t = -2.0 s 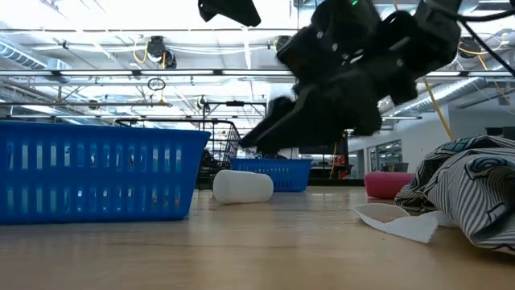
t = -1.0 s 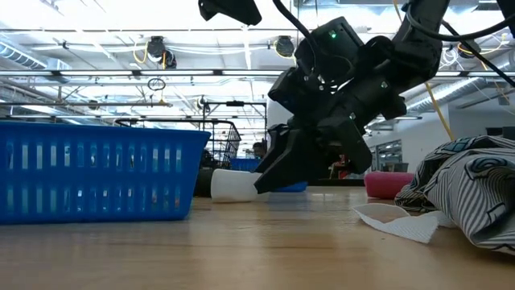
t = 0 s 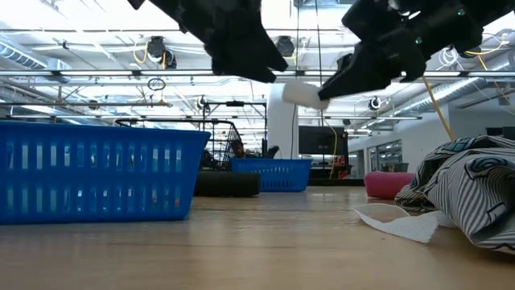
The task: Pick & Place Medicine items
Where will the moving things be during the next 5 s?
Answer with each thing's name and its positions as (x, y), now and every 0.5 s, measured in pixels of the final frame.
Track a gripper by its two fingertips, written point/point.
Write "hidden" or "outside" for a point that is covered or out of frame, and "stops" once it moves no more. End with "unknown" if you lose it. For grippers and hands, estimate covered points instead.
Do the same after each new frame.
white gauze roll: (306, 95) (300, 90) (307, 82) (300, 53) (290, 22) (287, 9) (284, 5) (282, 1) (281, 10) (305, 32) (311, 42)
robot's left gripper: (277, 80)/(287, 68) (288, 98)/(298, 87) (298, 86)/(303, 78) (311, 58)/(314, 47) (284, 26)/(282, 12) (285, 7)/outside outside outside (292, 22)/outside (303, 68)/(306, 34) (311, 61)/(320, 42)
robot's right gripper: (317, 94)/(314, 94) (314, 91)/(310, 91) (315, 90)/(308, 92) (344, 106)/(343, 104) (310, 26)/(308, 40) (277, 3)/(276, 20) outside outside (283, 3)/(282, 12) (309, 24)/(306, 33) (312, 34)/(309, 43)

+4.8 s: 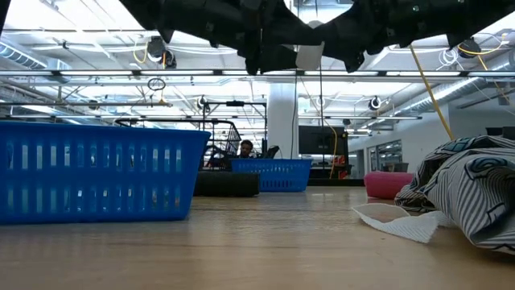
white gauze roll: (311, 45) (311, 36) (305, 34) (300, 31) (297, 20) (298, 21) (305, 29) (310, 35) (311, 39) (311, 43) (312, 50)
robot's left gripper: (311, 60)/(321, 39) (313, 57)/(320, 42) (314, 54)/(318, 45) (307, 45)/(310, 35) (305, 28)/(307, 17) (304, 37)/(307, 26) (315, 56)/(318, 47) (315, 44)/(319, 35) (312, 43)/(316, 33) (310, 50)/(316, 33) (273, 66)/(286, 35)
robot's right gripper: (311, 38)/(309, 46) (313, 27)/(309, 37) (313, 27)/(309, 38) (336, 36)/(331, 53) (327, 33)/(323, 49) (311, 11)/(306, 31) (296, 22)/(293, 38) (300, 26)/(297, 38) (306, 27)/(303, 39) (306, 32)/(304, 40) (311, 62)/(309, 68)

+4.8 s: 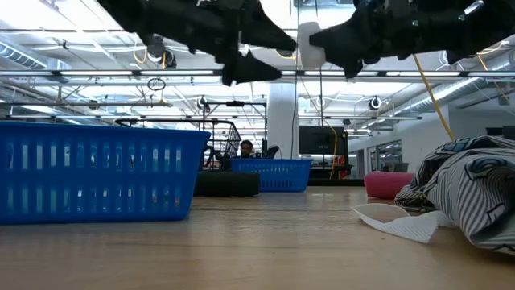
white gauze roll: (311, 45) (312, 58) (311, 64) (309, 60) (307, 56) (212, 56) (135, 62) (131, 92) (126, 123) (122, 152) (122, 172)
robot's left gripper: (286, 73)/(297, 44) (293, 54)/(304, 32) (306, 67)/(315, 50) (315, 59)/(320, 47) (307, 52)/(310, 43) (239, 25)/(235, 12) (144, 62)/(128, 48) (137, 108)/(126, 101) (140, 131)/(131, 124) (136, 145)/(125, 139) (143, 157)/(130, 150)
robot's right gripper: (310, 46)/(308, 53) (310, 60)/(308, 66) (313, 63)/(310, 69) (312, 62)/(310, 68) (313, 57)/(309, 67) (325, 48)/(317, 65) stops

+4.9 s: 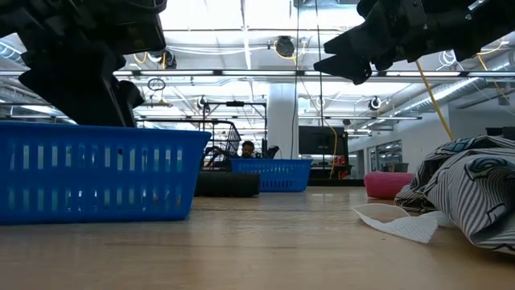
pink bandage roll: (399, 186) (399, 186) (399, 186) (400, 185) (403, 185) (387, 168) (344, 122) (326, 103) (322, 92) (319, 76) (317, 61)
robot's left gripper: (142, 157)/(131, 151) (150, 145)/(126, 120) (182, 34)/outside (195, 26)/outside (204, 60)/(211, 45) (210, 51)/(219, 32) (227, 23)/outside (268, 64)/(285, 32) (298, 87)/(320, 59) (310, 78)/(316, 66) (310, 52)/(312, 47)
robot's right gripper: (324, 49)/(317, 65) (324, 50)/(317, 65) (336, 94)/(332, 106) (394, 170)/(390, 171) (430, 191)/(421, 192) (421, 186)/(417, 187) (347, 128)/(344, 128) (329, 111)/(328, 109) (323, 99)/(321, 97) (322, 96)/(320, 94) (337, 81)/(336, 85)

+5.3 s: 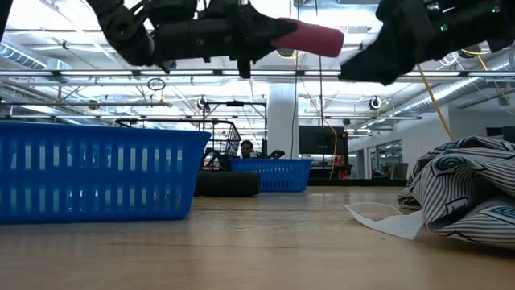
pink bandage roll: (307, 37) (307, 31) (307, 26) (306, 25) (302, 40) (301, 53) (301, 58) (295, 60) (277, 117) (265, 147) (266, 149)
robot's left gripper: (296, 31)/(297, 26) (294, 28)/(294, 22) (296, 20)/(295, 14) (296, 22)/(295, 15) (266, 53)/(269, 34) (278, 36)/(284, 19) (300, 63)/(303, 50) (291, 66)/(291, 64) (281, 114)/(281, 113) (266, 150)/(266, 151) (267, 151)/(268, 152)
robot's right gripper: (340, 63)/(340, 71) (340, 29)/(337, 43) (337, 28)/(332, 43) (333, 29)/(332, 32) (331, 37)/(330, 39) (329, 55)/(328, 57) (330, 58)/(329, 60) (331, 54)/(328, 60) (339, 48)/(334, 59) stops

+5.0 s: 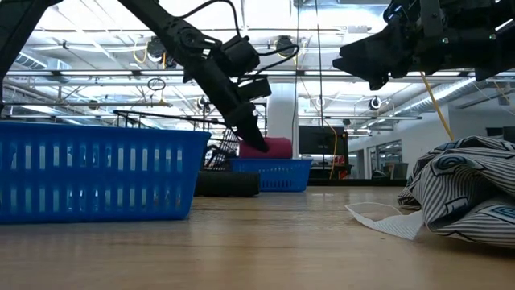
pink bandage roll: (266, 149) (260, 153) (257, 162) stops
black bandage roll: (224, 184) (224, 184) (224, 184) (224, 184) (224, 184) (224, 184) (224, 184) (225, 184) (226, 182) (240, 138) (263, 65)
robot's left gripper: (267, 151)/(268, 152) (262, 150)/(264, 155) (266, 143)/(268, 149) (264, 80)/(269, 78) (237, 75)/(236, 66) (228, 133)/(226, 130) (222, 157)/(220, 158) (225, 177)/(223, 182) (221, 189)/(220, 195) (234, 133)/(235, 131) (262, 67)/(263, 65)

